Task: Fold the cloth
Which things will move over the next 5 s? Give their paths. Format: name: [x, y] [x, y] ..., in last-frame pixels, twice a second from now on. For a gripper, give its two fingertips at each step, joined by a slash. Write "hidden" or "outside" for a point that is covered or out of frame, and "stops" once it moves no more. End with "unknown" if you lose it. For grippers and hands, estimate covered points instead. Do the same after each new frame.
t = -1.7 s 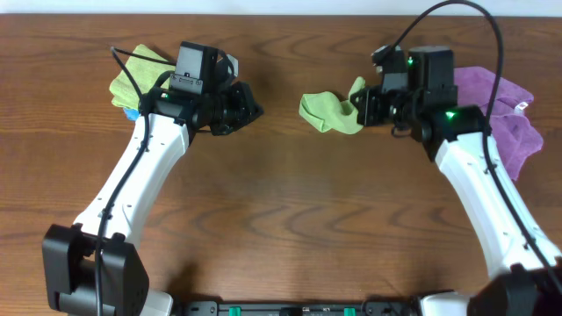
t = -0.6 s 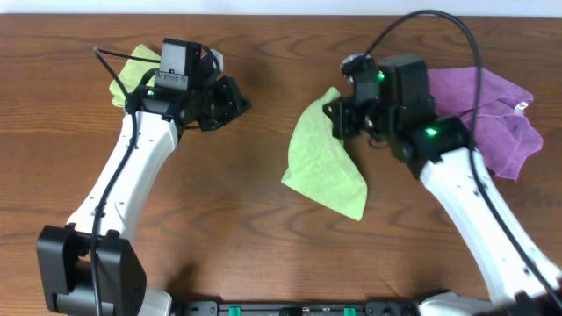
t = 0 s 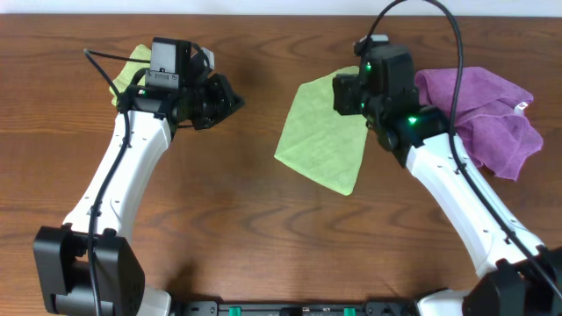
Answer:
green cloth: [326, 130] [326, 130] [326, 130] [325, 127] [319, 126] [300, 138] [284, 154] [287, 148] [290, 142] stops
robot's left gripper: [243, 103]/[244, 102] [243, 105]/[246, 103] [239, 110]/[256, 99] [237, 114]/[263, 96] [238, 114]/[264, 97] [237, 115]/[262, 97] [205, 106]/[226, 84] [204, 106]/[225, 83] [205, 107]/[225, 84] [215, 140]/[235, 114] [235, 160]/[255, 136]
robot's right gripper: [335, 87]/[361, 86] [358, 148]/[382, 153] [348, 163]/[368, 171] [348, 165]/[351, 167] [330, 124]/[330, 124] [296, 128]/[296, 128] [288, 137]/[288, 137] [300, 104]/[301, 104] [326, 105]/[358, 108] [317, 157]/[344, 165] [316, 168]/[336, 178]

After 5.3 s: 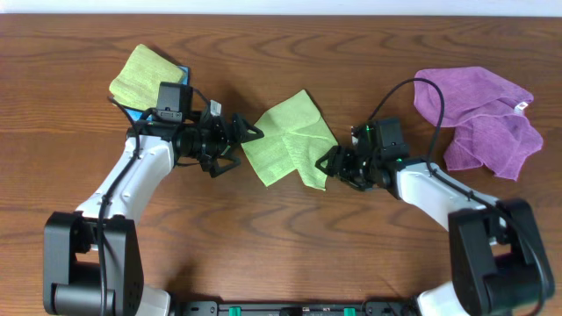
green cloth: [291, 140] [291, 140] [292, 139] [292, 139] [292, 139] [292, 139] [293, 141] [296, 144] [298, 128] [298, 98] [296, 98]
robot's left gripper: [242, 159]/[261, 136] [242, 165]/[261, 142] [242, 171]/[260, 147] [255, 187]/[273, 162] [263, 180]/[280, 152] [271, 178]/[280, 165] [274, 175]/[274, 174] [243, 145]/[243, 144] [236, 121]/[236, 121] [232, 80]/[233, 80] [233, 93]/[233, 92]
robot's right gripper: [317, 164]/[335, 174] [307, 166]/[318, 171] [320, 158]/[320, 158] [320, 154]/[320, 154] [317, 156]/[317, 156] [317, 156]/[317, 156] [315, 157]/[315, 157] [339, 152]/[339, 152] [353, 138]/[353, 138] [361, 89]/[361, 89] [357, 88]/[357, 88]

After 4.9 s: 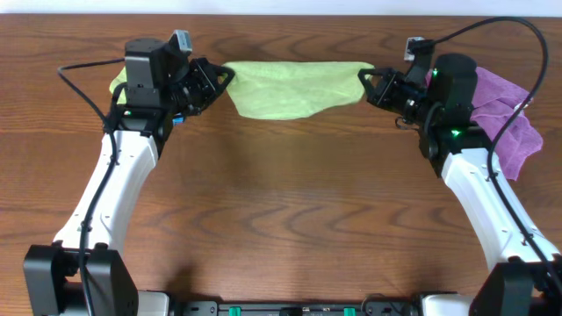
green cloth: [296, 89] [298, 136] [305, 157] [306, 169] [307, 149] [308, 141] [309, 140] stops
robot's left gripper: [232, 78]/[233, 77] [235, 147]/[236, 147] [252, 188]/[252, 188] [250, 192]/[251, 192] [255, 156]/[255, 156] [259, 137]/[259, 137] [260, 139]/[261, 138] [256, 140]/[263, 135] [239, 132]/[256, 120] [257, 119]/[258, 119] [266, 127]/[266, 127]
robot's right gripper: [360, 75]/[360, 75] [356, 148]/[356, 148] [365, 183]/[365, 183] [365, 198]/[365, 198] [367, 157]/[367, 157] [366, 132]/[366, 132] [370, 127]/[370, 127] [358, 120]/[385, 124] [356, 120]/[389, 125] [358, 123]/[391, 136] [354, 127]/[385, 142]

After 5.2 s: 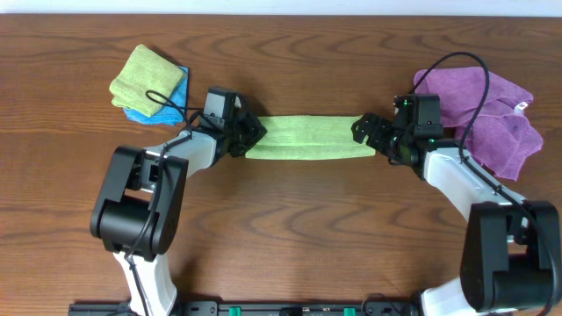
green cloth: [310, 137] [309, 137] [307, 137] [308, 128] [295, 130] [284, 131] [276, 132] [272, 134] stops
robot's left gripper: [266, 132]/[266, 132] [266, 132]/[266, 131] [266, 132]/[267, 131] [267, 132]/[268, 132] [268, 130]/[268, 130] [269, 127]/[269, 127] [245, 114]/[246, 113] [243, 104]/[244, 104] [235, 101]/[235, 101] [225, 128]/[239, 105] [233, 149]/[248, 122]
robot's right gripper: [353, 126]/[384, 143] [349, 128]/[376, 146] [351, 133]/[351, 133] [355, 110]/[355, 110] [318, 112]/[318, 112] [282, 117]/[282, 117] [270, 127]/[270, 127] [260, 124]/[270, 123] [242, 128]/[255, 124] [286, 99]/[318, 97] [352, 143]/[388, 141]

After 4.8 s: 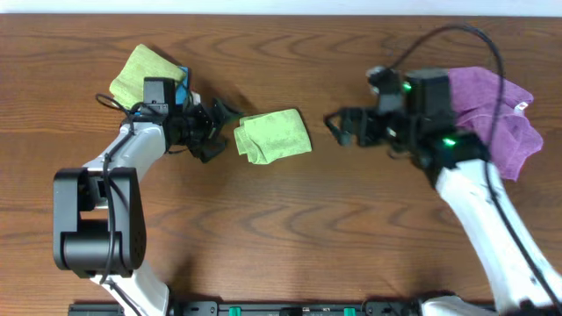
green cloth: [273, 136] [273, 136] [273, 136] [275, 136] [276, 136] [274, 118] [271, 96] [192, 61] [160, 54] [159, 66] [158, 76]
robot's left gripper: [227, 143]/[242, 117] [244, 157]/[262, 132] [241, 165]/[259, 139] [241, 162]/[260, 137] [246, 157]/[266, 132] [264, 145]/[270, 137] [258, 98]/[258, 97] [178, 43]/[179, 43] [152, 51]/[152, 50] [148, 80]/[149, 79] [138, 108]/[152, 79]
robot's right gripper: [327, 121]/[362, 119] [380, 171]/[419, 166] [374, 205]/[411, 205] stops

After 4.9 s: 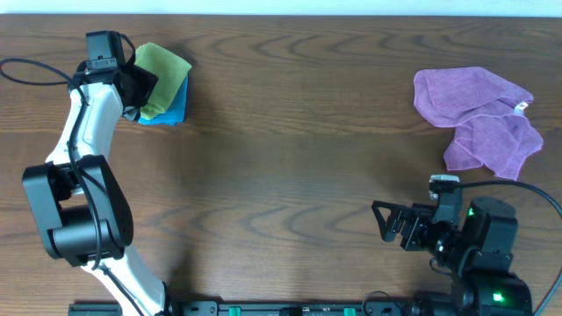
robot's left gripper: [139, 105]/[151, 81] [124, 117]/[140, 83] [113, 119]/[141, 88] [101, 138]/[141, 114] [89, 166]/[141, 152] [124, 189]/[173, 186] [140, 213]/[185, 213] [147, 220]/[190, 223] [150, 222]/[192, 226] [145, 224]/[188, 227] [145, 224]/[187, 227]

